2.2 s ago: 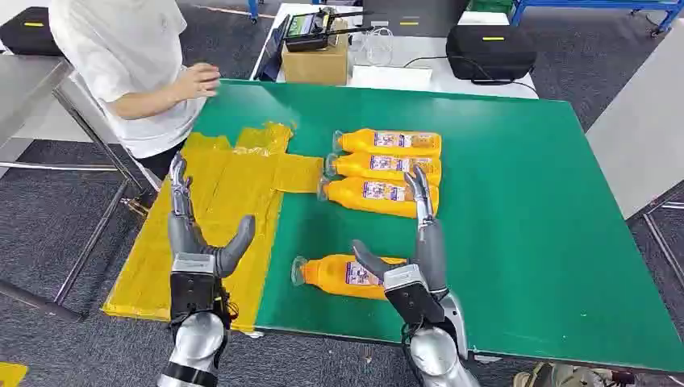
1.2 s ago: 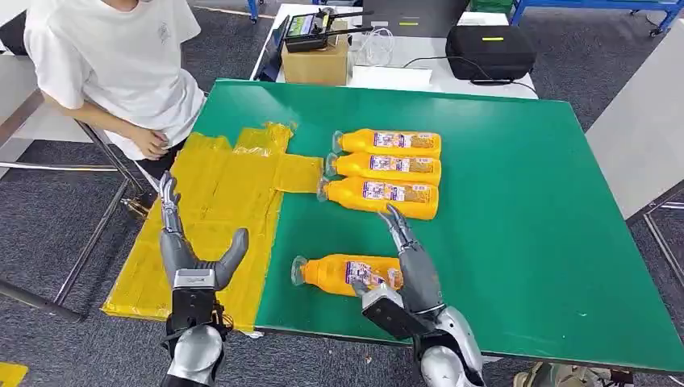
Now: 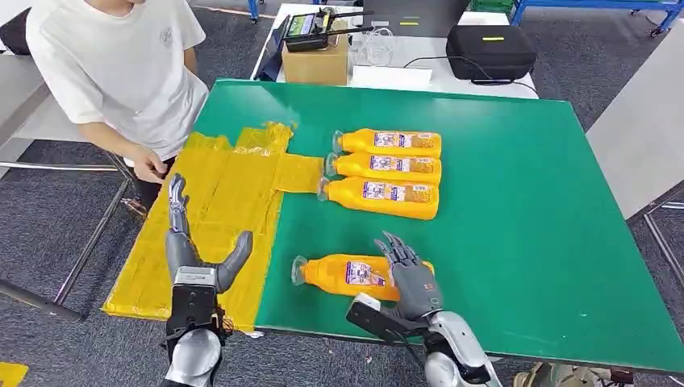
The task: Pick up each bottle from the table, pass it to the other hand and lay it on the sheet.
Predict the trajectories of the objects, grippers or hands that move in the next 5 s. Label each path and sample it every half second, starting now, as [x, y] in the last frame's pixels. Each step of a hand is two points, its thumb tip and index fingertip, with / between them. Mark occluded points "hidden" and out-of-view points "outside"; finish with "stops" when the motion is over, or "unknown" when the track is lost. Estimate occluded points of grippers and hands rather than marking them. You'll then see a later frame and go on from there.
orange detergent bottle: [366, 277] [366, 278] [366, 277] [367, 276] [368, 276] [368, 273] [365, 265] [363, 251] [365, 241] [412, 219] [401, 204]
left robot hand: [247, 233]/[177, 175] [253, 236]/[188, 177] [251, 240]/[187, 181] [239, 242]/[173, 185] [232, 240]/[164, 184] [234, 237]/[166, 180] [239, 232]/[173, 175] [245, 231]/[190, 176] [248, 235]/[209, 185] [257, 244]/[235, 189] [281, 263]/[267, 191]
right robot hand: [369, 303]/[376, 241] [365, 315]/[362, 253] [371, 319]/[363, 257] [386, 322]/[379, 260] [401, 318]/[403, 255] [401, 307]/[409, 245] [392, 295]/[401, 239] [386, 286]/[399, 241] [383, 288]/[402, 243] [407, 271]/[444, 237] [395, 255]/[435, 216]
human hand on the left: [166, 169]/[162, 181] [171, 146]/[174, 154] [171, 144]/[176, 151] [169, 155]/[171, 162] [168, 157]/[168, 164] [165, 157]/[165, 163] [162, 160]/[160, 167] [159, 163]/[157, 170] [156, 160]/[156, 168] [161, 152]/[164, 162] [170, 148]/[174, 158]
human hand on the right: outside [156, 134]/[169, 143] [155, 140]/[166, 150] [148, 140]/[156, 152] [143, 139]/[151, 151] [141, 140]/[149, 152] [139, 142]/[146, 154] [141, 148]/[147, 159] [148, 151]/[154, 163] [156, 150]/[164, 163] [157, 148]/[168, 161]

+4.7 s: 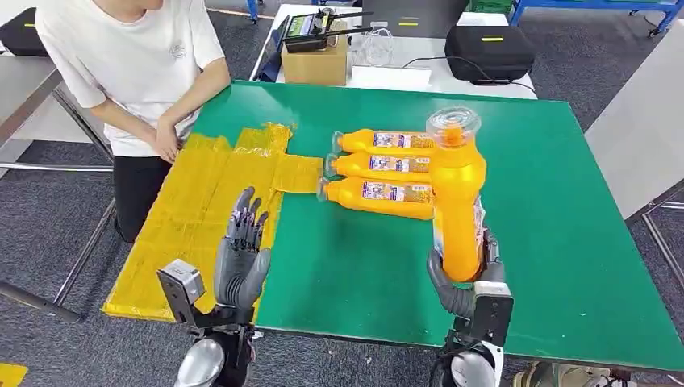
orange detergent bottle: [457, 203] [363, 205] [313, 219] [285, 231] [291, 235] [295, 234] [298, 233] [291, 228] [271, 218] [251, 227] [234, 238]
left robot hand: [265, 250]/[250, 188] [292, 272]/[279, 193] [293, 258]/[267, 203] [289, 261]/[269, 172] [297, 273]/[287, 170] [306, 263]/[306, 177] [308, 258]/[307, 183] [305, 250]/[297, 185] [292, 239]/[270, 181] [273, 246]/[262, 196] [257, 255]/[258, 208]
right robot hand: [433, 253]/[484, 230] [370, 255]/[402, 207] [333, 273]/[358, 214] [308, 280]/[329, 223] [306, 278]/[325, 218] [311, 279]/[331, 217] [304, 284]/[329, 208] [324, 286]/[350, 206] [387, 286]/[404, 216] [411, 286]/[425, 218] [423, 285]/[435, 218]
human hand on the left: [169, 146]/[173, 158] [171, 149]/[175, 158] [171, 150]/[175, 160] [171, 148]/[176, 156] [169, 149]/[174, 157] [168, 153]/[172, 160] [167, 154]/[171, 161] [166, 154]/[170, 161] [166, 154]/[169, 161] [222, 140]/[230, 140] [290, 147]/[306, 139]
human hand on the right: [158, 148]/[169, 161] [156, 148]/[167, 160] [160, 149]/[171, 163] [162, 144]/[172, 157] [160, 146]/[171, 160] [157, 146]/[168, 160] [158, 148]/[168, 162] [158, 149]/[168, 163] [156, 149]/[167, 163] [158, 144]/[168, 155] [160, 140]/[169, 148]

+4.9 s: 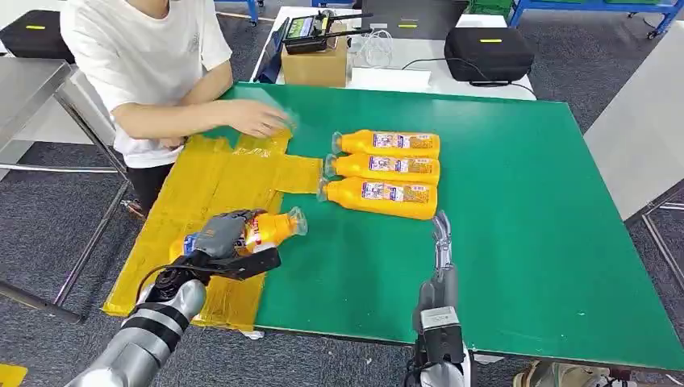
orange detergent bottle: [235, 237] [230, 243] [229, 246] [224, 217] [220, 187] [216, 158] stops
orange detergent bottle: [381, 197] [389, 239] [397, 279] [397, 279] [397, 279] [397, 279] [395, 277] [388, 268] [380, 252] [378, 246] [391, 230]
left robot hand: [256, 257]/[260, 212] [261, 249]/[251, 192] [176, 201]/[141, 127] [176, 209]/[141, 133] [175, 217]/[141, 139] [174, 226]/[141, 145] [182, 226]/[151, 140] [190, 222]/[167, 134] [196, 215]/[179, 134] [199, 210]/[182, 130] [247, 230]/[230, 165]
right robot hand: [423, 285]/[436, 217] [422, 281]/[432, 220] [369, 290]/[401, 230] [394, 301]/[418, 241] [420, 313]/[436, 253] [446, 324]/[453, 264] [434, 316]/[441, 254] [414, 298]/[423, 237] [403, 279]/[409, 230] [403, 271]/[407, 229] [394, 266]/[416, 228]
human hand on the left: [278, 126]/[291, 118] [338, 231]/[366, 225] [332, 280]/[363, 267] [268, 236]/[288, 233] [203, 192]/[212, 199] [139, 149]/[137, 165] [146, 138]/[145, 154] [147, 131]/[147, 148] [150, 141]/[151, 157] [155, 146]/[156, 162] [160, 142]/[162, 156]
human hand on the right: [160, 140]/[169, 148] outside outside outside outside [153, 146]/[156, 160] [144, 142]/[149, 157] [141, 139]/[146, 153] [144, 146]/[151, 161] [151, 148]/[157, 163] [155, 146]/[161, 159]

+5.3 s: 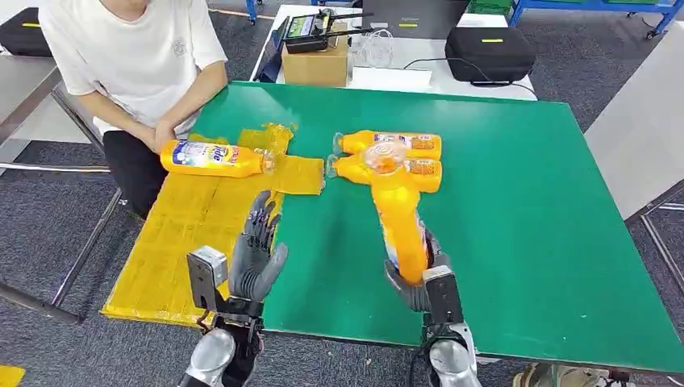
orange detergent bottle: [401, 219] [366, 212] [322, 222] [310, 226] [296, 223] [281, 208] [259, 208] [240, 231] [242, 248] [244, 246] [223, 219]
orange detergent bottle: [386, 172] [386, 172] [386, 172] [386, 172] [386, 172] [386, 172] [386, 172] [391, 185] [396, 233] [392, 274] [392, 275]
left robot hand: [283, 246]/[266, 191] [329, 277]/[308, 206] [329, 261]/[302, 208] [323, 253]/[294, 203] [315, 242]/[283, 194] [303, 227]/[269, 181] [285, 227]/[255, 180] [266, 250]/[253, 201] [264, 274]/[265, 217] [283, 268]/[274, 203] [250, 238]/[194, 155]
right robot hand: [387, 264]/[423, 227] [362, 262]/[397, 221] [330, 275]/[358, 220] [311, 286]/[338, 224] [310, 289]/[332, 225] [335, 278]/[348, 219] [355, 275]/[360, 222] [361, 280]/[363, 230] [369, 280]/[371, 234] [371, 280]/[375, 234] [362, 304]/[364, 244]
human hand on the left: [164, 139]/[166, 151] [166, 133]/[171, 142] [166, 136]/[171, 144] [164, 136]/[170, 146] [163, 124]/[170, 133] [161, 90]/[172, 100] [216, 95]/[233, 97] [325, 166]/[349, 162] [351, 234]/[381, 229] [293, 222]/[317, 212] [191, 181]/[190, 186]

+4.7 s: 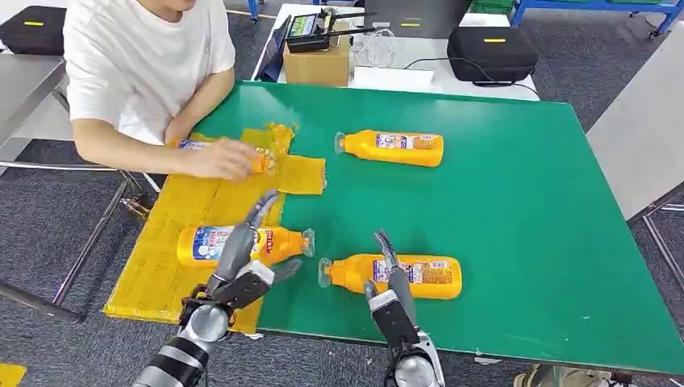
orange detergent bottle: [244, 246] [210, 201] [208, 193] [206, 186] stops
orange detergent bottle: [392, 275] [392, 275] [390, 271] [388, 268] [387, 260] [387, 249] [387, 238] [430, 228] [389, 207] [325, 222] [286, 233]
left robot hand: [298, 261]/[276, 192] [218, 223]/[139, 130] [218, 228]/[142, 126] [218, 232]/[145, 121] [235, 237]/[170, 127] [261, 243]/[210, 140] [286, 249]/[250, 153] [303, 244]/[276, 192] [346, 278]/[323, 200] [332, 259]/[305, 208] [312, 250]/[287, 184]
right robot hand: [369, 282]/[375, 233] [358, 319]/[357, 251] [378, 310]/[381, 244] [398, 301]/[404, 237] [402, 292]/[409, 233] [403, 282]/[410, 232] [404, 273]/[410, 232] [407, 265]/[453, 239] [373, 248]/[415, 214] [335, 270]/[353, 212] [306, 278]/[312, 222]
human hand on the left: [246, 171]/[260, 156] [155, 187]/[144, 206] [152, 169]/[144, 186] [148, 150]/[144, 165] [149, 148]/[146, 162] [151, 153]/[148, 168] stops
human hand on the right: [167, 139]/[171, 151] [165, 139]/[169, 152] [161, 140]/[165, 154] [157, 142]/[160, 157] [155, 145]/[159, 159] [153, 149]/[158, 163] stops

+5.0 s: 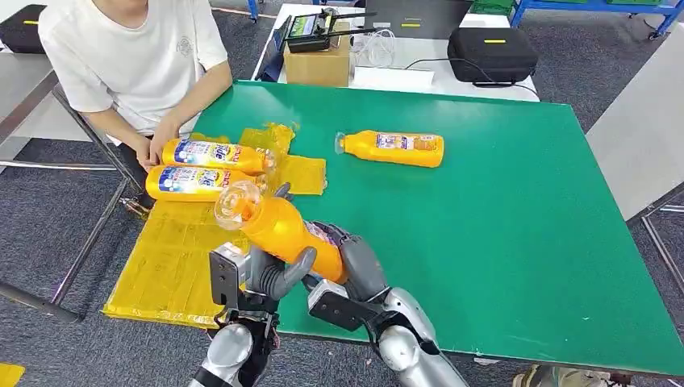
orange detergent bottle: [286, 233] [278, 234] [272, 219] [272, 213] [270, 227] [255, 233] [250, 238] [250, 240] [250, 239] [216, 221] [193, 210]
orange detergent bottle: [390, 148] [390, 148] [390, 148] [390, 148] [389, 149] [390, 149] [390, 148] [390, 227] [391, 273] [391, 278] [392, 269]
left robot hand: [312, 250]/[287, 184] [302, 244]/[273, 201] [298, 230]/[252, 197] [294, 229]/[246, 198] [280, 247]/[268, 202] [277, 250]/[265, 197] [292, 235]/[266, 171] [241, 193]/[190, 140] [205, 187]/[139, 135] [215, 205]/[147, 142] [232, 221]/[161, 149]
right robot hand: [306, 278]/[312, 222] [302, 276]/[294, 215] [299, 284]/[302, 220] [302, 287]/[312, 224] [316, 283]/[319, 226] [320, 281]/[320, 225] [323, 281]/[322, 224] [322, 283]/[333, 220] [351, 295]/[366, 230] [393, 309]/[403, 245] [423, 293]/[430, 232]
human hand on the left: [151, 155]/[149, 171] [149, 158]/[144, 172] [149, 159]/[144, 173] [149, 159]/[145, 172] [150, 158]/[146, 172] [135, 147]/[129, 161] [259, 127]/[270, 126] [325, 222]/[346, 223] [283, 247]/[300, 261] [191, 211]/[190, 231] [144, 124]/[157, 139]
human hand on the right: [150, 151]/[155, 165] [145, 153]/[151, 166] [145, 153]/[150, 166] [145, 153]/[151, 166] [146, 154]/[152, 167] [141, 148]/[147, 160] [147, 151]/[153, 161] outside [165, 139]/[169, 151] [160, 139]/[165, 151] [153, 130]/[160, 143]

